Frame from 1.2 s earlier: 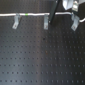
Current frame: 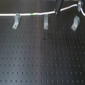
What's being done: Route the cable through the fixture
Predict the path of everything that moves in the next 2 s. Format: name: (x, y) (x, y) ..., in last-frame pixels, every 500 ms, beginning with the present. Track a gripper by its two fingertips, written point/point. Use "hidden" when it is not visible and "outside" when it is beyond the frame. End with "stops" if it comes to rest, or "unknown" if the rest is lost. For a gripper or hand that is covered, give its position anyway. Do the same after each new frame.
robot gripper: (79, 11)/(81, 10) (77, 12)/(78, 11) (72, 13)/(74, 12) (72, 15)/(73, 14) (72, 18)/(73, 16)

